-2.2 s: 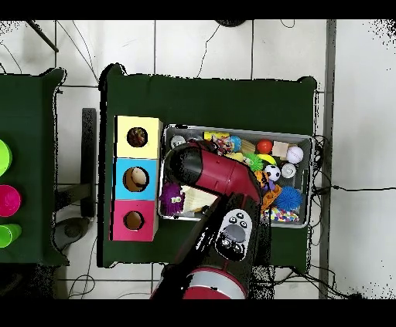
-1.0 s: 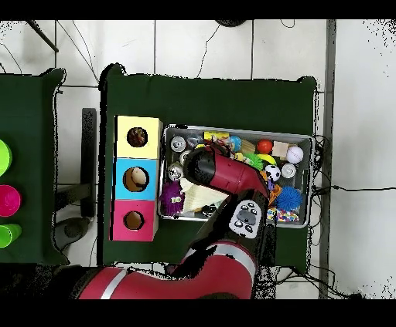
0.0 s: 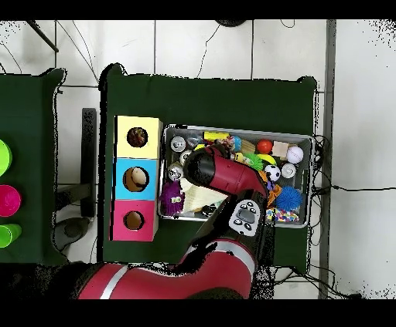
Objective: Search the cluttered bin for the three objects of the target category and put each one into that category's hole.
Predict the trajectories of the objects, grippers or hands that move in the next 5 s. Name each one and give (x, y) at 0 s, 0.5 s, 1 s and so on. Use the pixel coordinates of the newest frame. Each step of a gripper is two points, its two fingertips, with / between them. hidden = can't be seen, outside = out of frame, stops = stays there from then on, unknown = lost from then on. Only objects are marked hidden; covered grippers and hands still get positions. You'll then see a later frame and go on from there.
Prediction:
multicolored patterned cloth: (225, 145) (225, 145) (224, 138) (214, 128) (208, 130) (195, 133) (167, 135) (149, 133) (141, 128) (140, 121) (139, 117)
gripper: (226, 149)/(226, 149) (227, 148)/(227, 148) (225, 145)/(225, 145) (215, 136)/(215, 136) (214, 135)/(214, 135) (197, 144)/(197, 144) (165, 147)/(165, 147) (148, 143)/(148, 143) (142, 137)/(142, 137) (142, 129)/(142, 129) (139, 123)/(139, 123)

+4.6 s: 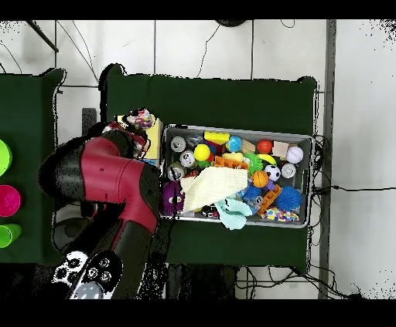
multicolored patterned cloth: (140, 120) (138, 117) (137, 115) (137, 114) (139, 115) (143, 118) (147, 121) (153, 121) (147, 122) (144, 127) (143, 129)
gripper: (142, 127)/(142, 127) (139, 123)/(139, 123) (140, 122)/(140, 122) (138, 121)/(138, 121) (143, 123)/(143, 123) (146, 125)/(146, 125) (149, 128)/(149, 128) (154, 128)/(154, 128) (148, 127)/(148, 127) (144, 132)/(144, 132) (146, 133)/(146, 133)

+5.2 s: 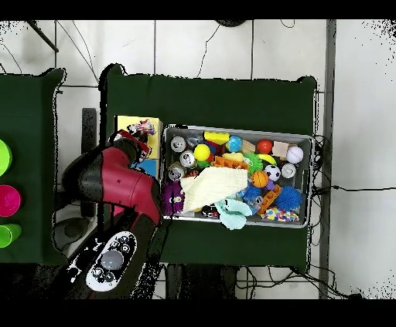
multicolored patterned cloth: (143, 128) (141, 130) (138, 134) (135, 137) (135, 137) (135, 137) (135, 136) hidden hidden hidden hidden
gripper: (146, 133)/(146, 133) (146, 133)/(146, 133) (144, 138)/(144, 138) (143, 141)/(143, 141) (143, 141)/(143, 141) (142, 141)/(142, 141) (140, 141)/(140, 141) (139, 144)/(139, 144) (139, 146)/(139, 146) (140, 146)/(140, 146) (139, 144)/(139, 144)

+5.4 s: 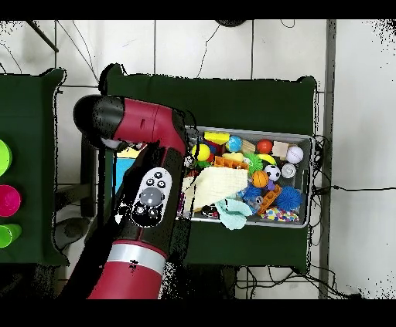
gripper: (139, 139)/(139, 139) (135, 136)/(135, 136) (133, 137)/(133, 137) (135, 138)/(135, 138) (133, 137)/(142, 142) (133, 137)/(142, 142) (133, 137)/(142, 142) (129, 135)/(140, 141) (120, 133)/(133, 140) (125, 134)/(125, 134) (126, 134)/(126, 134)

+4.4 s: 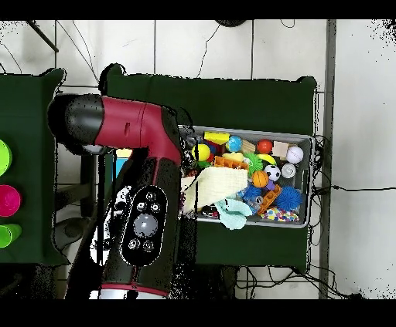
gripper: (125, 133)/(125, 134) (127, 134)/(127, 134) (126, 127)/(126, 127) (128, 120)/(128, 120) (134, 122)/(134, 122) (143, 121)/(143, 121) (146, 115)/(146, 115) (149, 118)/(149, 118) (148, 118)/(148, 118) (148, 121)/(148, 121) (151, 132)/(151, 132)

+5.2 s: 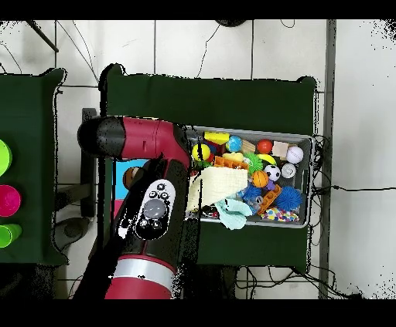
gripper: (151, 135)/(151, 135) (149, 140)/(149, 140) (133, 138)/(133, 138) (128, 131)/(128, 131) (135, 133)/(135, 133) (148, 136)/(148, 136) (149, 137)/(149, 137) (151, 137)/(151, 137) (147, 132)/(147, 132) stops

